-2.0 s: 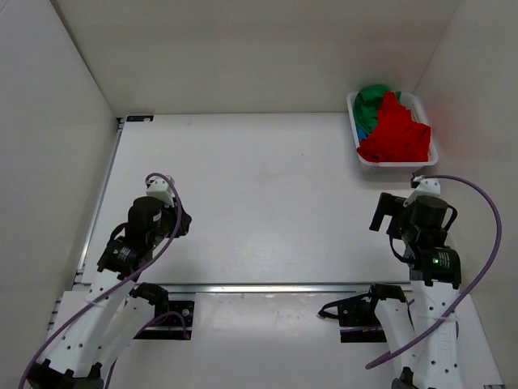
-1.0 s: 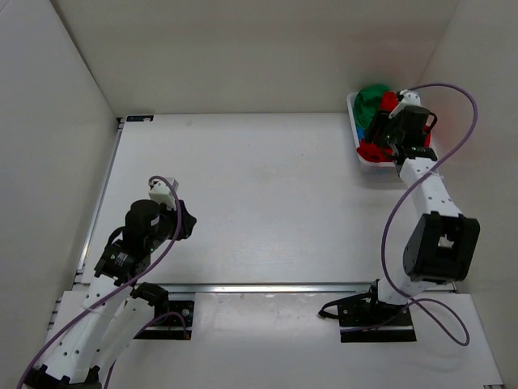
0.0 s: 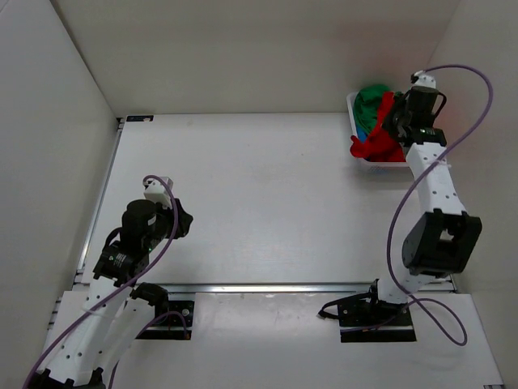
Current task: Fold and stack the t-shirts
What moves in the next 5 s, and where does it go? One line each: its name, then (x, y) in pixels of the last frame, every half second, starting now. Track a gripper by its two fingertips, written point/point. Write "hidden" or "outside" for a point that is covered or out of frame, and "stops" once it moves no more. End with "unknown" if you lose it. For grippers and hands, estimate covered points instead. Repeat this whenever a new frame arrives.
red t-shirt: (388, 134) (355, 130) (281, 192) (259, 215) (257, 217) (257, 217) (257, 217) (257, 217) (261, 211) (293, 187) (266, 201)
robot's left gripper: (181, 217)/(192, 217) (180, 217)/(191, 217) (168, 215)/(176, 214) (176, 214)/(185, 213) (215, 222)/(225, 222) (234, 220)/(245, 220) (242, 223)/(250, 224) (243, 221)/(243, 221) (225, 199)/(225, 199) (157, 147)/(157, 147) (164, 165)/(164, 165)
robot's right gripper: (387, 118)/(387, 118) (354, 58)/(354, 58) (249, 87)/(249, 87) (266, 146)/(279, 143) (319, 187)/(328, 187) (317, 199)/(326, 200) (317, 205)/(330, 206) (318, 214)/(337, 217) (323, 202)/(323, 202) (373, 137)/(373, 137) (323, 112)/(325, 112)

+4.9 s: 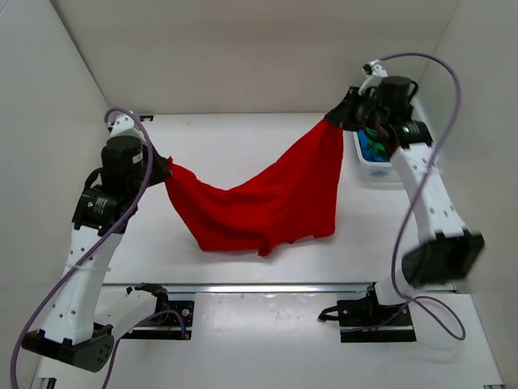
red t-shirt: (270, 201) (243, 199) (240, 200) (239, 197) (240, 186) (250, 159) (283, 200) (262, 205) (250, 188) stops
robot's left gripper: (162, 162)/(162, 162) (155, 169)/(155, 169) (162, 178)/(162, 178) (164, 178)/(164, 178) (145, 123)/(145, 123) (84, 113)/(84, 113) (108, 122)/(108, 122) (162, 144)/(163, 144) (149, 150)/(159, 144) (170, 207)/(180, 204) (177, 247)/(185, 244)
robot's right gripper: (327, 115)/(327, 116) (319, 150)/(326, 151) (289, 205)/(296, 205) (285, 212)/(285, 212) (304, 130)/(304, 130) (410, 99)/(410, 99) (412, 72)/(412, 72) (302, 78)/(306, 79) (296, 99)/(312, 97) (323, 177)/(329, 176) (326, 203)/(338, 204)

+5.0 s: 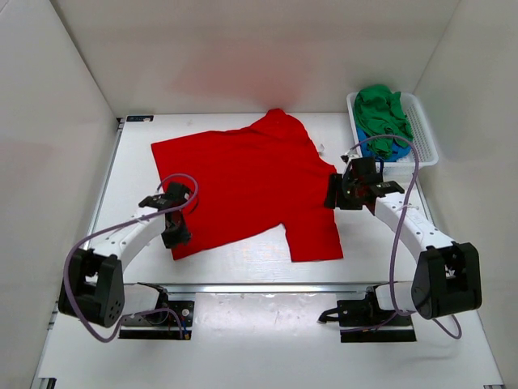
red t-shirt: (248, 186) (248, 186) (248, 186) (248, 186) (248, 186) (248, 186) (249, 187) (252, 191) (256, 195) (252, 189) (251, 182)
robot's left gripper: (177, 247)/(185, 244) (182, 255)/(190, 251) (183, 249)/(183, 249) (178, 237)/(178, 237) (180, 249)/(184, 247) (175, 254)/(187, 247) (184, 248)/(184, 248) (175, 226)/(175, 226) (168, 236)/(168, 236) (164, 220)/(164, 220) (162, 220)/(162, 220)
robot's right gripper: (326, 203)/(338, 204) (322, 216)/(338, 217) (328, 234)/(328, 234) (331, 227)/(341, 229) (328, 229)/(328, 229) (326, 228)/(326, 228) (327, 232)/(327, 232) (331, 236)/(331, 236) (320, 255)/(320, 255) (315, 214)/(315, 214) (311, 188)/(311, 188)

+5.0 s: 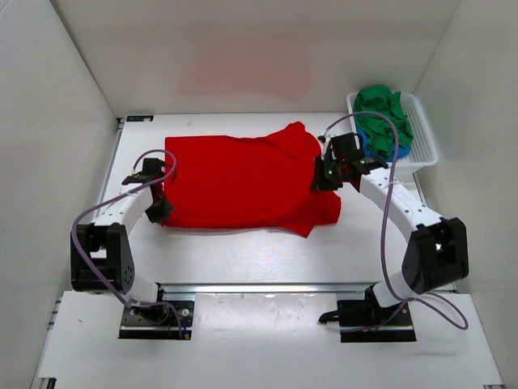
red t-shirt: (251, 182) (249, 177) (248, 174) (248, 173) (248, 173) (249, 177) (250, 182) (254, 199) stops
robot's left gripper: (162, 220)/(162, 220) (163, 212)/(163, 212) (161, 209)/(161, 209) (155, 200)/(164, 195) (150, 195)/(161, 188) (170, 207)/(180, 204) (174, 213)/(182, 212) (175, 230)/(183, 229) (165, 208)/(176, 206) (156, 171)/(171, 165) (168, 163)/(180, 157)
robot's right gripper: (311, 188)/(311, 188) (307, 169)/(307, 169) (305, 157)/(305, 157) (305, 151)/(305, 151) (311, 161)/(311, 161) (307, 196)/(307, 196) (311, 211)/(311, 211) (319, 231)/(319, 231) (313, 206)/(318, 206) (314, 172)/(318, 172) (315, 169)/(320, 169)

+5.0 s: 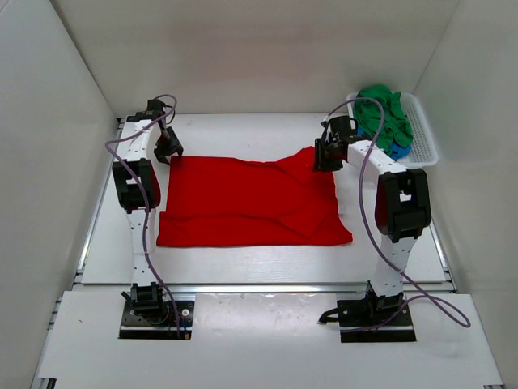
red t-shirt: (254, 202) (254, 202) (254, 202) (254, 202) (254, 204) (254, 210) (255, 214) stops
robot's left gripper: (168, 163)/(180, 157) (176, 161)/(177, 161) (178, 161)/(178, 160) (177, 161)/(178, 161) (173, 160)/(174, 159) (171, 169)/(172, 169) (168, 189)/(169, 189) (168, 204)/(170, 203) (160, 203)/(169, 200) (161, 187)/(173, 184) (179, 200)/(191, 197)
robot's right gripper: (315, 169)/(320, 169) (318, 165)/(325, 165) (315, 160)/(320, 161) (313, 161)/(313, 161) (313, 154)/(313, 154) (315, 183)/(315, 183) (320, 201)/(320, 201) (321, 211)/(321, 211) (321, 216)/(321, 216) (323, 229)/(323, 229) (323, 218)/(329, 218)

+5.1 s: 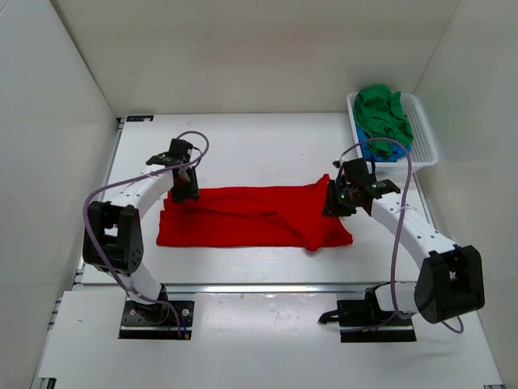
red t-shirt: (256, 216) (256, 214) (253, 211) (256, 208) (251, 212) (249, 214) (251, 212) (248, 210) (252, 206) (257, 206) (259, 204)
robot's left gripper: (185, 202)/(196, 200) (199, 220)/(209, 218) (200, 214)/(210, 212) (210, 230)/(220, 230) (234, 226)/(242, 225) (238, 177)/(246, 175) (265, 177)/(271, 176) (259, 168)/(265, 168) (229, 160)/(234, 158) (229, 155)/(235, 153) (213, 189)/(222, 186)
robot's right gripper: (324, 213)/(326, 213) (322, 206)/(322, 206) (316, 206)/(316, 206) (300, 171)/(300, 171) (300, 151)/(300, 151) (275, 220)/(275, 220) (236, 249)/(236, 249) (242, 251)/(242, 251) (273, 241)/(273, 241) (282, 236)/(282, 236) (259, 239)/(264, 237)

